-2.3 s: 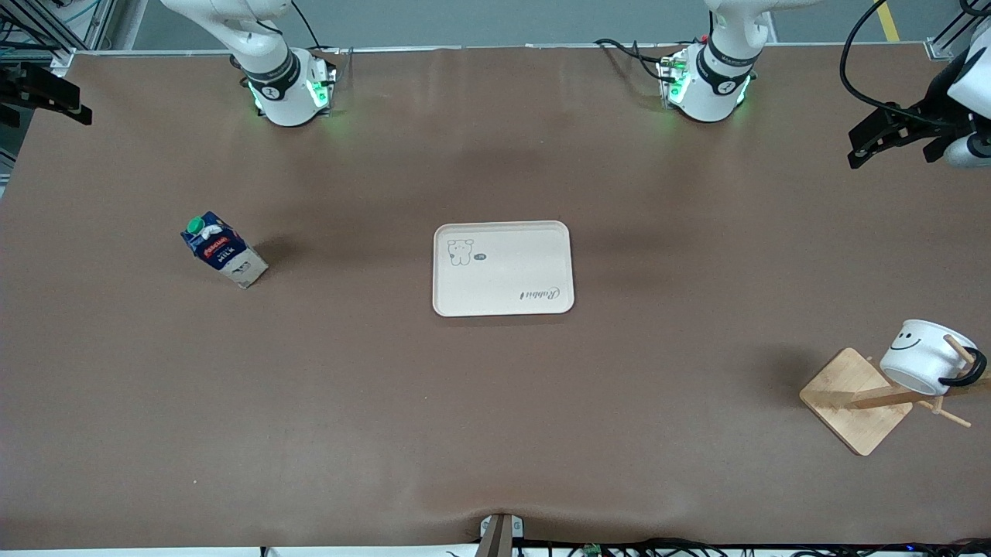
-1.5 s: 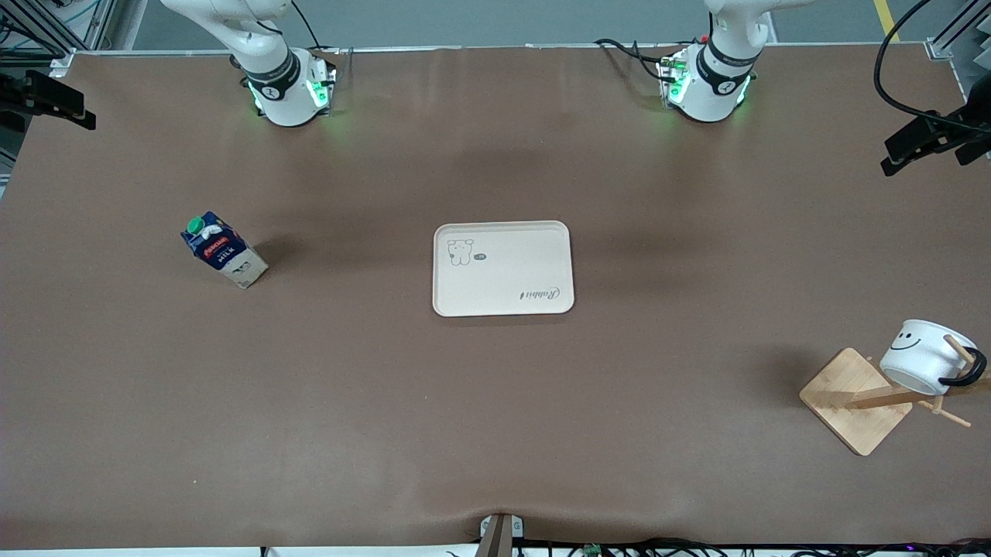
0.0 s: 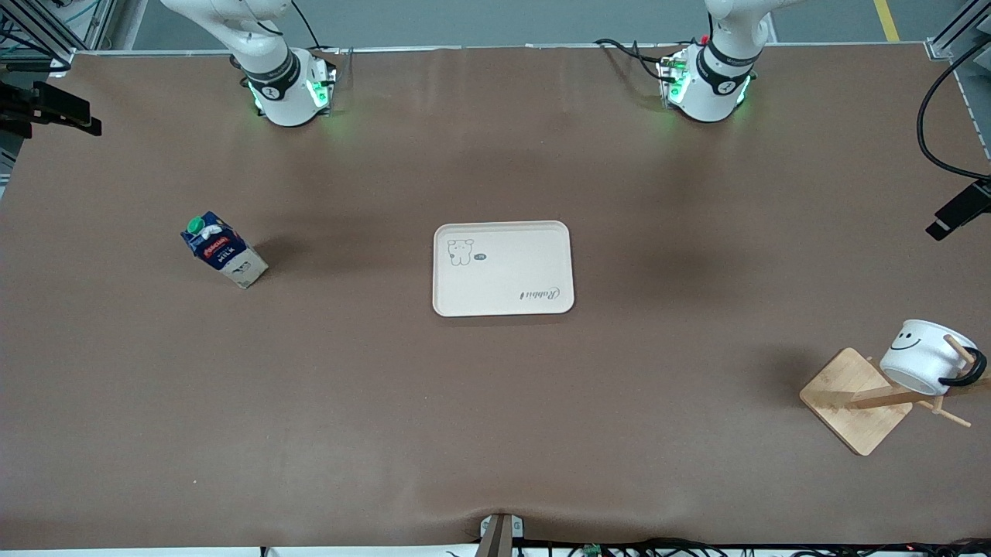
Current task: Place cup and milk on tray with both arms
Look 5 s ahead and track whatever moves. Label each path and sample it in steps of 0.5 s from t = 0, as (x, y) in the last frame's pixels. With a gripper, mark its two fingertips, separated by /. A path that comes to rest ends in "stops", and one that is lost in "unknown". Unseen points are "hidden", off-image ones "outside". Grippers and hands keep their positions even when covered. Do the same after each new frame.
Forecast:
white smiley cup: (929, 357) (929, 357) (929, 357) (929, 357) (929, 358) (932, 355) (936, 349) (933, 341) (925, 331) (894, 307) (812, 290)
robot's left gripper: (934, 235)/(981, 210) (940, 259)/(978, 232) (941, 280)/(971, 253) (929, 320)/(957, 295) (911, 349)/(939, 327) (914, 357)/(938, 343) (923, 360)/(934, 354) (918, 361)/(920, 360) (905, 348)/(907, 347) (877, 313)/(879, 312) (789, 291)/(791, 291)
robot's right gripper: (34, 132)/(99, 129) (38, 128)/(102, 125) (48, 166)/(110, 165) (59, 176)/(118, 175) (80, 176)/(134, 177) (81, 172)/(134, 179) (113, 178)/(165, 197) (141, 193)/(187, 212) (159, 197)/(200, 217) (166, 209)/(204, 230) (174, 213)/(211, 234)

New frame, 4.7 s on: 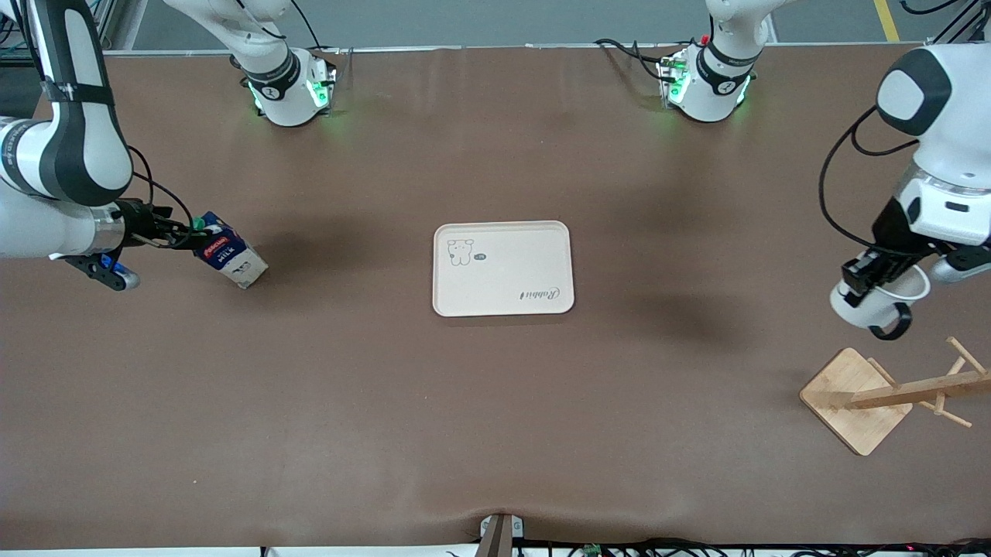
blue and white milk carton: (225, 251) (225, 251) (228, 249) (230, 247) (228, 243) (235, 235) (261, 225) (293, 225) (318, 225) (369, 234) (438, 247)
white smiley cup: (878, 296) (769, 286) (682, 277) (601, 263) (555, 254) (542, 247) (536, 241) (537, 241) (540, 245) stops
robot's left gripper: (849, 303)/(851, 302) (749, 288)/(752, 287) (663, 275)/(666, 275) (583, 264)/(586, 264) (542, 256)/(544, 256) (535, 256)/(537, 255) (524, 251)/(525, 250) (525, 250)/(526, 249) (521, 263)/(538, 252) (543, 286)/(578, 258) (625, 307)/(665, 276)
robot's right gripper: (171, 213)/(208, 234) (178, 213)/(215, 234) (191, 215)/(225, 234) (201, 220)/(220, 231) (194, 215)/(215, 225) (197, 206)/(220, 215) (222, 197)/(249, 201) (264, 196)/(291, 199) (284, 196)/(311, 201) (346, 203)/(371, 209) (418, 219)/(442, 225)

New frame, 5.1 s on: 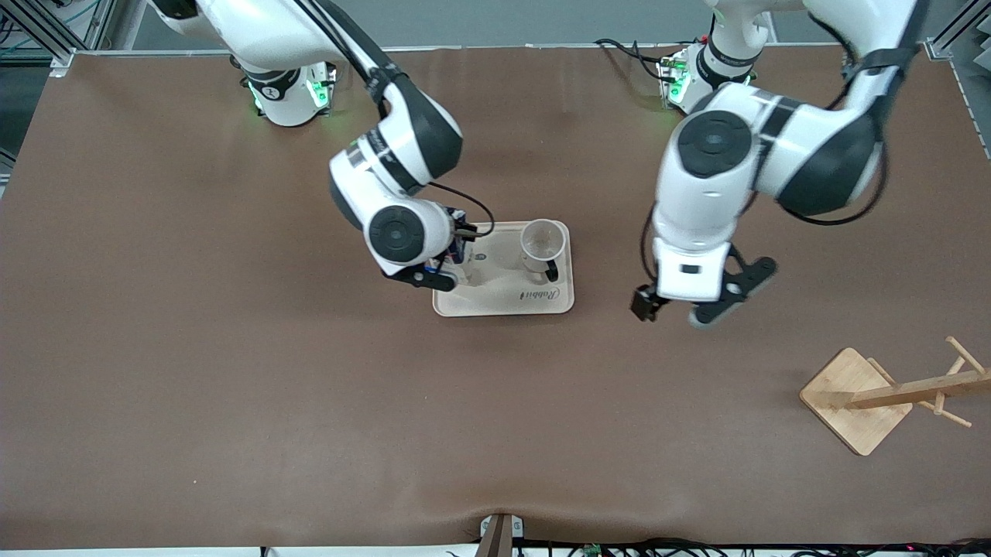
robot's left gripper: (648, 314)/(690, 282) (763, 325)/(811, 297) (839, 304)/(897, 283) (873, 295)/(937, 280) (871, 271)/(936, 257) (882, 249)/(955, 240) (876, 204)/(949, 197) (854, 198)/(924, 194) (846, 213)/(913, 209) (853, 212)/(921, 207) (862, 208)/(931, 202)
robot's right gripper: (433, 221)/(456, 226) (448, 222)/(471, 226) (442, 226)/(467, 230) (428, 229)/(472, 235) (428, 229)/(472, 235) (436, 229)/(481, 235) (428, 233)/(475, 239) (375, 257)/(424, 268) (291, 240)/(344, 258) (196, 191)/(256, 205) (89, 142)/(147, 157)

